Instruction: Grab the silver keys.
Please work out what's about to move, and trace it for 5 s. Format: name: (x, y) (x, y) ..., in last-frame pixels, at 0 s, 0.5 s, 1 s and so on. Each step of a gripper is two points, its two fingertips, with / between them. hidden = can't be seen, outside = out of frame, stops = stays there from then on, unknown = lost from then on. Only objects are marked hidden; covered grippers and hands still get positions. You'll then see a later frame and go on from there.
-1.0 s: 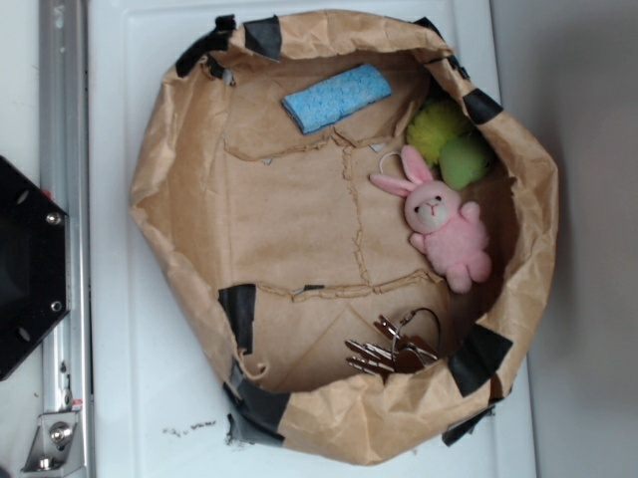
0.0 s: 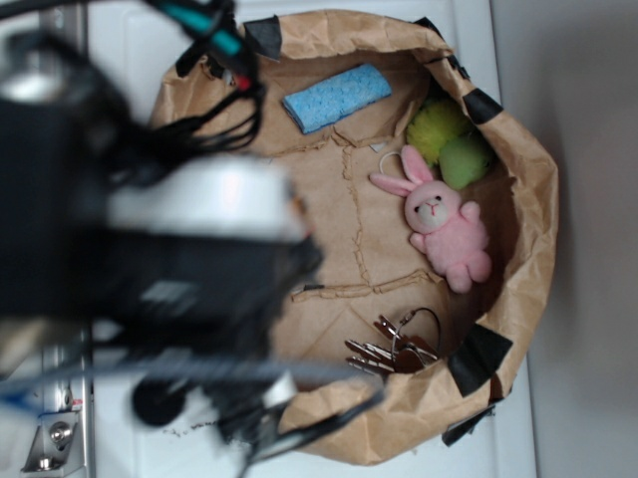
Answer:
silver keys on a wire ring: (395, 347) (395, 347) (395, 347) (395, 347) (395, 347) (395, 347) (395, 347) (395, 347) (391, 348) (386, 348) (375, 306)
robot's right gripper: (224, 203)/(275, 325) (289, 187)/(358, 273) (293, 181)/(357, 253) (316, 187)/(377, 248) (368, 233)/(435, 293) (384, 261)/(448, 323) (392, 285)/(452, 347) (389, 307)/(425, 343) (391, 315)/(410, 334) (388, 317)/(405, 335) (392, 295)/(411, 314)

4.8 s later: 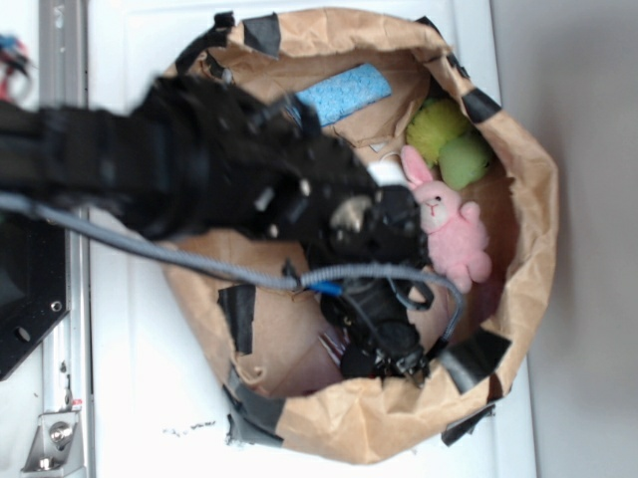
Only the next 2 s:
silver keys on a wire ring: (366, 342) (381, 271) (368, 274) (355, 276) (345, 276)
robot's right gripper: (379, 316)/(396, 335) (423, 246)/(443, 268) (396, 249)/(417, 277) (371, 213)/(393, 241) (356, 173)/(378, 203)

